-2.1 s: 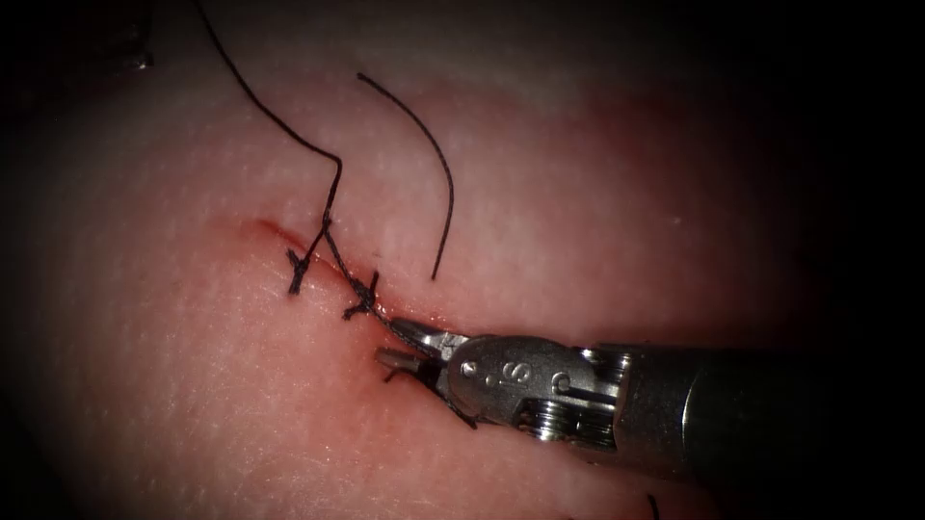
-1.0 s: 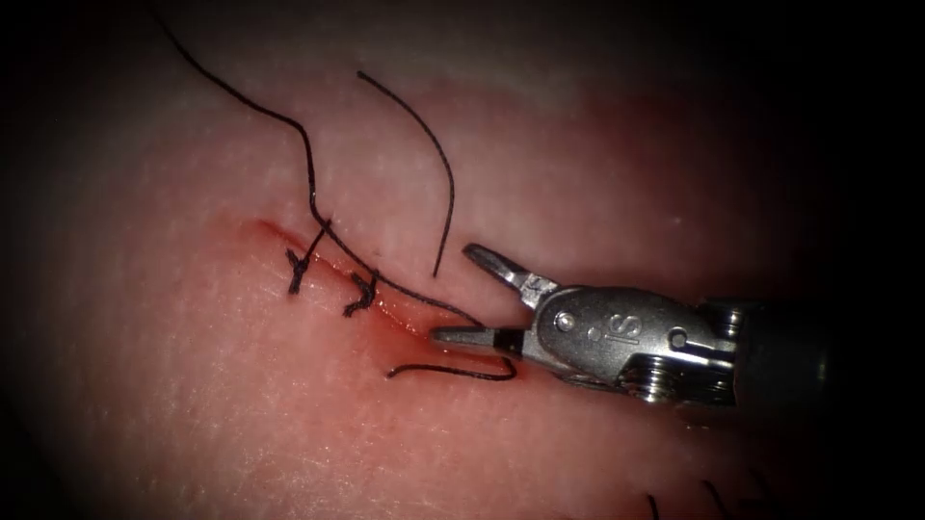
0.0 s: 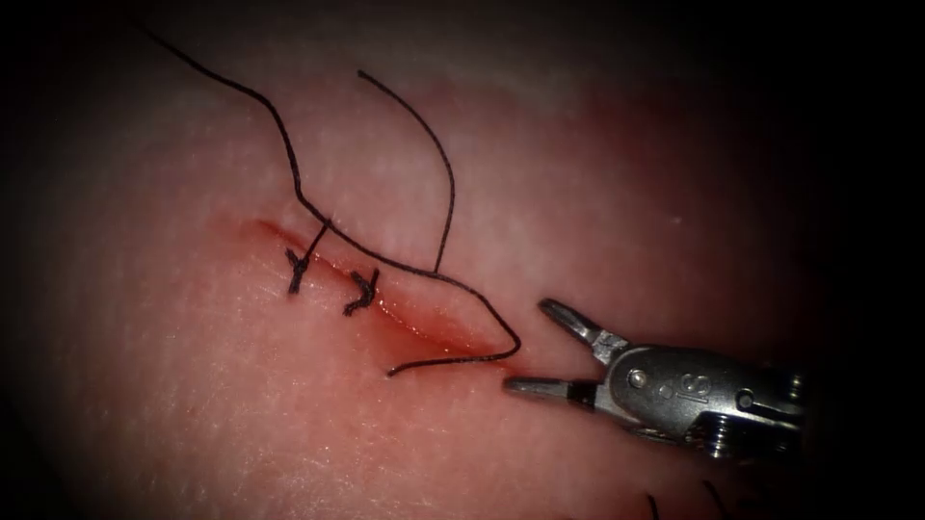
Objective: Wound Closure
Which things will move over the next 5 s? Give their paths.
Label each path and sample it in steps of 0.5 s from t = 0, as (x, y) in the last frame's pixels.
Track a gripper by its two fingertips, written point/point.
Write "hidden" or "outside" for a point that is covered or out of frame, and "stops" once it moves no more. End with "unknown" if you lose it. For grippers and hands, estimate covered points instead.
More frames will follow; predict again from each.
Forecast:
black suture thread: (367, 238) (321, 242) (298, 251) (281, 261) (263, 272) (214, 295) (188, 321) (179, 329) (211, 329) (267, 347) (328, 331)
right gripper: (542, 303)/(504, 384) (444, 313)/(404, 390) (389, 343)/(358, 402) (344, 379)/(326, 415) (299, 415)/(293, 428) (221, 458)/(215, 472) (169, 487)/(163, 500) (160, 503)/(155, 516) (215, 459)/(205, 518) (321, 433)/(303, 518) (445, 391)/(422, 488)

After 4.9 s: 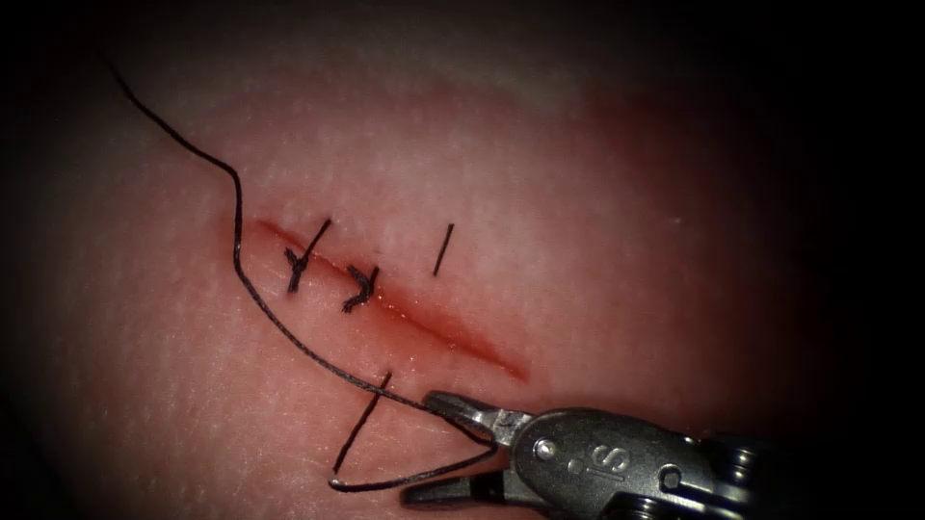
black suture thread: (315, 341) (379, 292) (338, 260) (346, 301) (347, 315) (342, 310) (339, 305) (343, 302) (347, 298) stops
curved suture needle: hidden hidden hidden hidden hidden hidden (156, 284) (151, 265) (145, 246) (140, 229) (139, 221)
left gripper: outside outside outside outside outside outside (93, 351)/(89, 394) (88, 329)/(84, 372) (83, 307)/(79, 349) (79, 287)/(75, 328) (79, 274)/(77, 316)
right gripper: (425, 399)/(402, 497) (528, 360)/(502, 454) (590, 339)/(554, 420) (560, 300)/(512, 365) (525, 264)/(472, 317) (487, 229)/(431, 274) (456, 196)/(402, 234) (454, 175)/(416, 202) (451, 153)/(430, 171) (450, 136)/(441, 146) (452, 136)/(444, 146)

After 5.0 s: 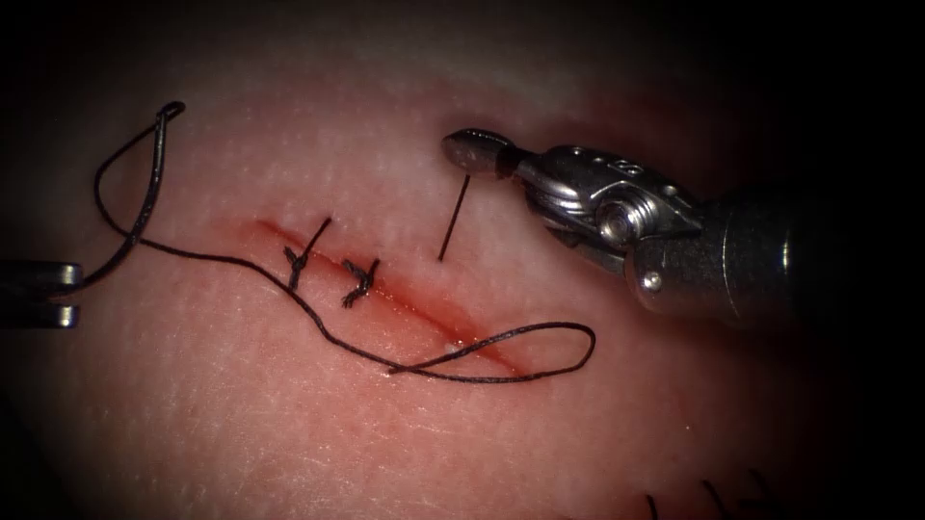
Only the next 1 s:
right gripper: (452, 136)/(444, 146) (484, 111)/(422, 152) (496, 155)/(435, 204)

